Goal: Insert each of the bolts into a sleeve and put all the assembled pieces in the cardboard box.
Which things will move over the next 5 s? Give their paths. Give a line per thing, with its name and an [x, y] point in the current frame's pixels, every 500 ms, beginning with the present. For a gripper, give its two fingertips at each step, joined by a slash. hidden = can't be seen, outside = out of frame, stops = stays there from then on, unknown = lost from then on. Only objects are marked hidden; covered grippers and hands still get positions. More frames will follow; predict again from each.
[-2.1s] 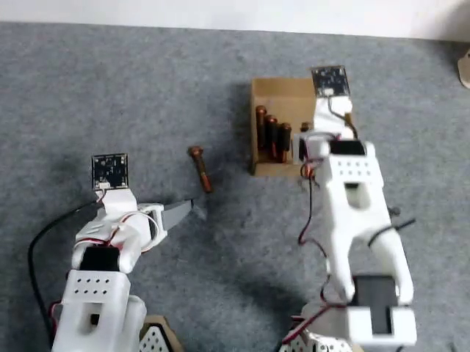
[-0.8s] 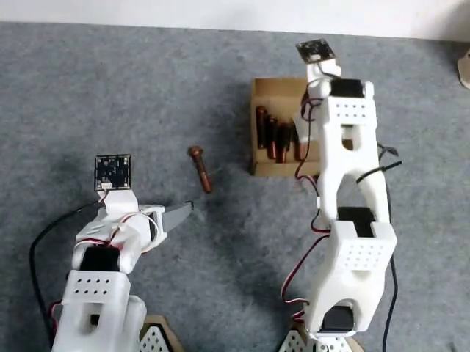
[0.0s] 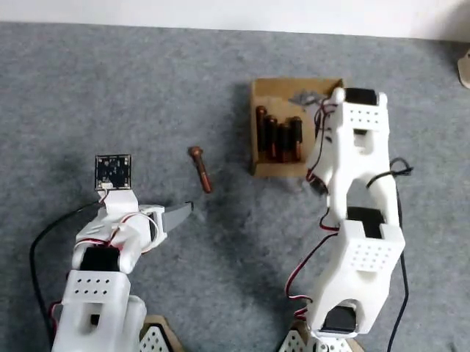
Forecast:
copper bolt: [201, 169] [201, 169] [201, 169] [201, 169] [201, 169] [201, 169] [195, 171] [181, 175] [189, 157] [212, 129] [232, 116]
left gripper: [136, 205]/[193, 205] [136, 205]/[193, 205] [134, 203]/[192, 203] [132, 196]/[191, 195] [142, 180]/[200, 178] [160, 170]/[214, 166] [169, 173]/[208, 165] [176, 172]/[187, 172] [186, 153]/[195, 155] [209, 126]/[218, 129] [229, 114]/[239, 117]
right gripper: [316, 182]/[328, 179] [316, 191]/[328, 188] [309, 209]/[318, 207] [302, 222]/[309, 221] [297, 226]/[304, 226] [295, 226]/[302, 226] [295, 227]/[302, 226] [288, 217]/[294, 216] [275, 191]/[281, 191] [263, 175]/[269, 175] [254, 170]/[260, 169]

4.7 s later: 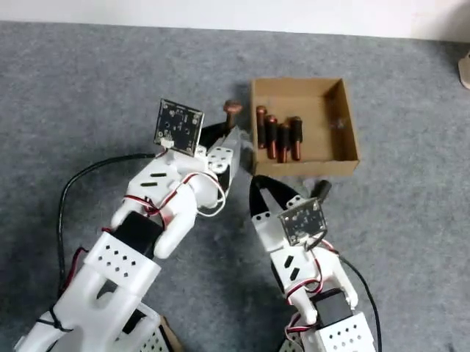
copper bolt: [230, 128] [234, 109] [183, 155] [145, 175] [146, 178] [145, 173] [145, 173] [146, 175] [147, 178] [146, 185] [144, 178]
black sleeve: [320, 191] [320, 191] [320, 191] [320, 191] [320, 191] [320, 191] hidden hidden hidden [294, 203] [284, 205]
left gripper: [227, 123]/[236, 127] [230, 108]/[241, 111] [180, 156]/[190, 159] [143, 176]/[153, 175] [145, 179]/[154, 178] [143, 173]/[153, 172] [143, 173]/[153, 172] [144, 175]/[153, 174] [144, 179]/[154, 178] [143, 188]/[153, 188] [140, 181]/[150, 182]
right gripper: [255, 177]/[261, 176] [254, 165]/[260, 164] [302, 186]/[308, 185] [310, 213]/[317, 211] [317, 197]/[335, 198] [314, 198]/[338, 198] [313, 193]/[330, 195] [310, 191]/[323, 194] [303, 200]/[317, 201] [289, 203]/[304, 202] [276, 205]/[292, 202]

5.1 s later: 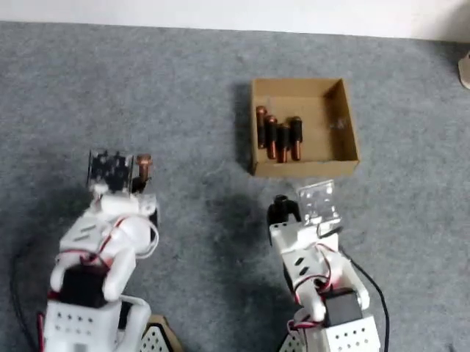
copper bolt: [143, 175] [196, 147] [244, 139] [243, 141] [239, 144] [239, 150] [240, 146] [243, 146] [250, 160] [258, 175] [269, 185]
black sleeve: [281, 206] [268, 194] [258, 188] [254, 191] [253, 192] [256, 187] [256, 190] [256, 194] [256, 194] [259, 195] [269, 198]
left gripper: [140, 179]/[150, 180] [192, 150]/[203, 151] [239, 138]/[250, 142] [239, 142]/[250, 144] [235, 147]/[245, 148] [235, 154]/[245, 155] [236, 150]/[246, 150] [239, 148]/[250, 149] [246, 163]/[257, 164] [247, 176]/[261, 179] [216, 186]/[249, 191]
right gripper: [274, 205]/[289, 202] [261, 192]/[276, 189] [250, 184]/[265, 180] [247, 186]/[261, 182] [245, 188]/[260, 183] [249, 184]/[264, 179] [249, 186]/[264, 182] [248, 189]/[263, 185] [249, 189]/[264, 185] [252, 191]/[268, 187] [261, 194]/[277, 191]

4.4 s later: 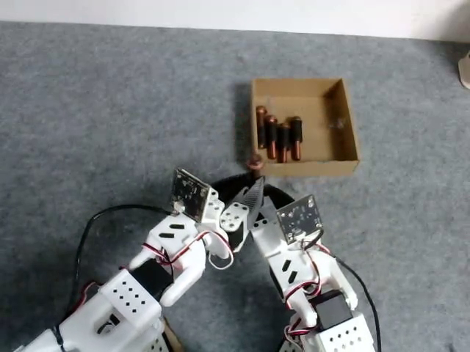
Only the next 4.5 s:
copper bolt: [256, 173] [267, 183] [277, 192] [289, 191] [305, 147] [308, 131] [309, 137] [309, 142] stops
black sleeve: [257, 194] [267, 197] [276, 200] [288, 191] [304, 142] [309, 125] [309, 131] [310, 138] stops
left gripper: [253, 175]/[264, 177] [222, 184]/[251, 189] [192, 193]/[238, 201] [166, 201]/[219, 209] [159, 204]/[176, 203] [152, 210]/[160, 211] [151, 212]/[158, 213] [150, 215]/[156, 215] [140, 219]/[147, 220] [128, 224]/[134, 225]
right gripper: [250, 191]/[266, 186] [259, 194]/[275, 190] [268, 197]/[285, 194] [279, 189]/[296, 186] [297, 143]/[312, 141] [302, 132]/[315, 132] [304, 164]/[317, 164] [306, 197]/[319, 197] [305, 206]/[316, 206] [303, 201]/[310, 201]

